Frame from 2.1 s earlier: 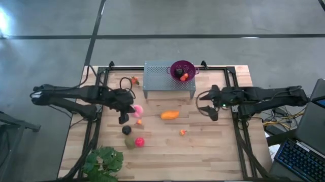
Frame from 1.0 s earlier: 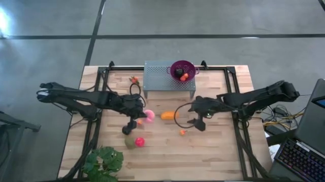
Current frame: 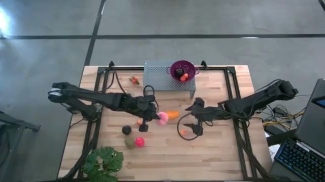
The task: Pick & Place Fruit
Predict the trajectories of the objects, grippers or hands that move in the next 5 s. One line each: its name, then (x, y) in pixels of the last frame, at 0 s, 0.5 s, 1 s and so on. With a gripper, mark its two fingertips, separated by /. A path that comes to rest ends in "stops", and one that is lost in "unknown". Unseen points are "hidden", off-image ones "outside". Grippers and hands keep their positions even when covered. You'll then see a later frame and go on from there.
pink peach: (162, 119) (169, 120) (173, 120) stops
robot's left gripper: (160, 118)/(160, 118) (167, 120)/(167, 120) (170, 120)/(170, 120) (172, 120)/(172, 120) (172, 120)/(172, 120) (172, 120)/(172, 120) (172, 120)/(172, 120) (172, 120)/(172, 120) (173, 115)/(171, 123) (166, 108)/(165, 118) (143, 87)/(149, 95)
robot's right gripper: (183, 124)/(185, 111) (180, 125)/(182, 111) (176, 126)/(178, 112) (172, 129)/(173, 115) stops

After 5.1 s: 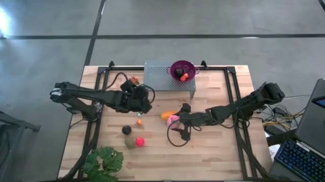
pink peach: (174, 122) (179, 107) (185, 92) (189, 74) (187, 66) (188, 67) (188, 69) (187, 71) stops
robot's left gripper: (141, 86)/(148, 93) (153, 99)/(158, 106) (165, 111)/(165, 120) stops
robot's right gripper: (171, 128)/(172, 116) (172, 122)/(174, 110) (179, 98)/(184, 87) (183, 79)/(190, 70) (182, 70)/(190, 62) (182, 70)/(191, 63) (182, 73)/(190, 65) stops

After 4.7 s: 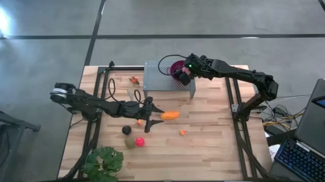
robot's right gripper: (183, 73)/(192, 65) (183, 73)/(192, 65) (184, 73)/(192, 65) (182, 73)/(190, 65) (182, 74)/(191, 65) (181, 71)/(190, 62) (176, 70)/(185, 59) (174, 91)/(179, 77) (177, 116)/(180, 100) (175, 124)/(177, 110) (183, 131)/(184, 122)

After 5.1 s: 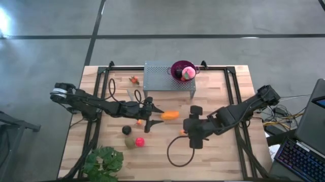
robot's right gripper: (184, 131)/(185, 123) (187, 130)/(188, 124) (184, 135)/(185, 128) (182, 135)/(183, 128) (181, 137)/(182, 128) (181, 136)/(182, 127) (180, 136)/(182, 128) stops

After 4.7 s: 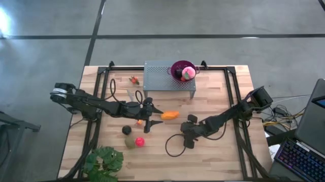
robot's right gripper: (181, 135)/(181, 130) (181, 134)/(181, 130) (179, 135)/(180, 130) (178, 128)/(178, 124) (174, 105)/(175, 101) (176, 82)/(177, 78) (179, 67)/(181, 64) (176, 64)/(179, 60) (178, 67)/(180, 63) (179, 70)/(181, 65) (178, 70)/(182, 65)

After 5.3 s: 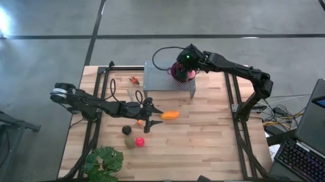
robot's right gripper: (177, 69)/(181, 62) (172, 67)/(175, 61) (176, 79)/(177, 75) (183, 96)/(183, 95) (184, 115)/(184, 114) (178, 121)/(178, 118) (174, 118)/(175, 111) (172, 118)/(173, 109) (173, 118)/(174, 108) (172, 120)/(173, 110) (170, 119)/(171, 111)

